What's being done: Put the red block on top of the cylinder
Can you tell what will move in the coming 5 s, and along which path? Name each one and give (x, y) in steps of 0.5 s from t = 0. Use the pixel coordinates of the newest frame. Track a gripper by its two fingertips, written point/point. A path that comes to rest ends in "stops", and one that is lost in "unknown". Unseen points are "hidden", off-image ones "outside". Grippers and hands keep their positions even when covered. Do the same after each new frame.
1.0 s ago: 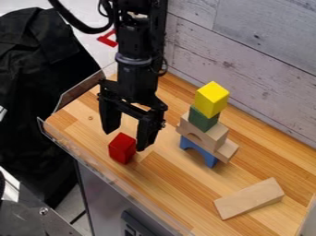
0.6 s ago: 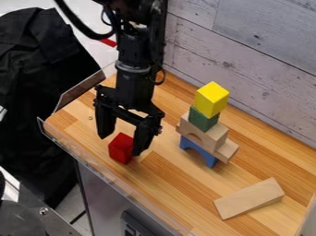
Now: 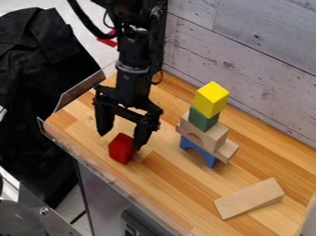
red cube: (122, 148) (122, 148) (120, 149) (123, 131) (148, 76) (178, 52) (197, 55) (203, 62) (209, 70) (216, 77) (217, 80)
black robot gripper: (103, 134)/(137, 148) (100, 145)/(132, 157) (103, 154)/(128, 162) (107, 139)/(131, 145) (130, 86)/(157, 94) (157, 63)/(187, 71) (176, 63)/(205, 73) (182, 69)/(211, 80) (189, 76)/(217, 88) (195, 83)/(223, 95) (197, 86)/(224, 97)

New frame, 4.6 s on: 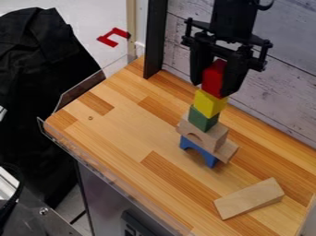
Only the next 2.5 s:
black robot gripper: (197, 84)/(224, 97) (197, 86)/(224, 97) (195, 86)/(224, 98) (189, 82)/(225, 96) (190, 74)/(228, 88) (159, 49)/(200, 58)

